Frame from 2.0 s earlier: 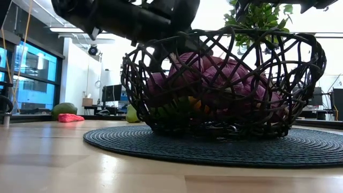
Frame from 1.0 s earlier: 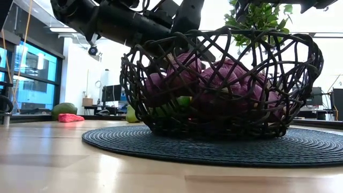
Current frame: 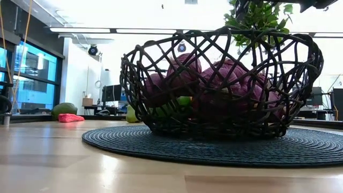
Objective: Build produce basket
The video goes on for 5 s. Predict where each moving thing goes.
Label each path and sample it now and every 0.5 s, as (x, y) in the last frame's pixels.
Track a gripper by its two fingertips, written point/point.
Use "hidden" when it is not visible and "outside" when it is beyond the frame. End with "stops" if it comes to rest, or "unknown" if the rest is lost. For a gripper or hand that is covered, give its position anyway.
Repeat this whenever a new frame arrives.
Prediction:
robot's right gripper: outside outside outside (182, 20)/(182, 20) (177, 81)/(187, 85) (186, 106)/(199, 109) (184, 112)/(195, 115) (182, 115)/(190, 118) (184, 117)/(189, 118) (186, 117)/(187, 118) (185, 98)/(186, 99)

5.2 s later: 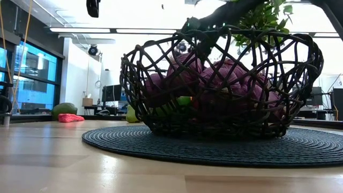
bunch of red grapes: (194, 80) (169, 60) (199, 31) (213, 20) (212, 21) (230, 34) (248, 48) (260, 51) (265, 51) (261, 65) (248, 76)
robot's right gripper: (182, 86)/(183, 86) (171, 41)/(172, 42) (201, 3)/(201, 4) outside outside (212, 19)/(212, 20) (236, 20)/(236, 21) (249, 20)/(249, 21) (252, 33)/(252, 34) (231, 58)/(231, 58) (216, 62)/(217, 63)

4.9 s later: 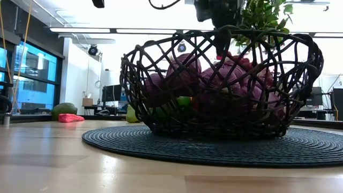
bunch of red grapes: (249, 75) (244, 84) (236, 94) hidden hidden hidden hidden hidden hidden hidden hidden
robot's right gripper: (218, 61)/(218, 61) (209, 75)/(209, 76) (201, 81)/(201, 81) (197, 80)/(197, 80) (199, 63)/(199, 65) (206, 61)/(206, 63) (216, 84)/(216, 84) (235, 87)/(235, 87) (228, 69)/(228, 69) (221, 16)/(221, 16) (223, 5)/(223, 5)

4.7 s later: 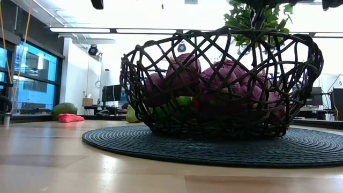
robot's left gripper: outside outside outside outside outside outside (89, 59)/(105, 59) (57, 95)/(78, 98) (61, 111)/(81, 113) (62, 115)/(82, 118) (66, 117)/(77, 118)

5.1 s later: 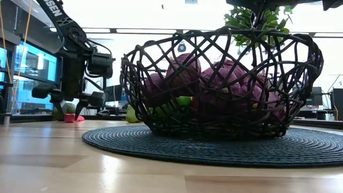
red chili pepper: (74, 118) (82, 110) (102, 76) (123, 0) hidden hidden hidden hidden (155, 2) (165, 41) (173, 17)
robot's left gripper: (67, 117)/(77, 118) (68, 117)/(75, 118) (96, 79)/(101, 78) outside outside outside outside outside (152, 6)/(148, 9) (165, 36)/(158, 42) (164, 12)/(159, 15)
robot's right gripper: (223, 10)/(223, 10) (223, 10)/(223, 10) (223, 10)/(223, 10) (222, 0)/(222, 0) outside outside outside outside outside (221, 1)/(221, 1) (221, 4)/(221, 4)

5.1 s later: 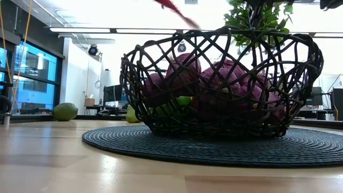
red chili pepper: (175, 9) (180, 7) (185, 13) (187, 15) (188, 15) (201, 18) (224, 21) (238, 14) (244, 9) (247, 8) (248, 8)
robot's left gripper: outside outside (168, 3)/(168, 0) (169, 2)/outside (169, 3)/outside outside outside outside outside (107, 3)/(107, 3) (101, 26)/(101, 26)
robot's right gripper: (221, 1)/(221, 1) outside (187, 14)/(188, 24) (179, 26)/(180, 33) (179, 29)/(179, 31) (189, 28)/(190, 29) (225, 40)/(224, 41) (233, 35)/(232, 37) (224, 9)/(223, 12) (226, 7)/(224, 11) (245, 12)/(240, 15)

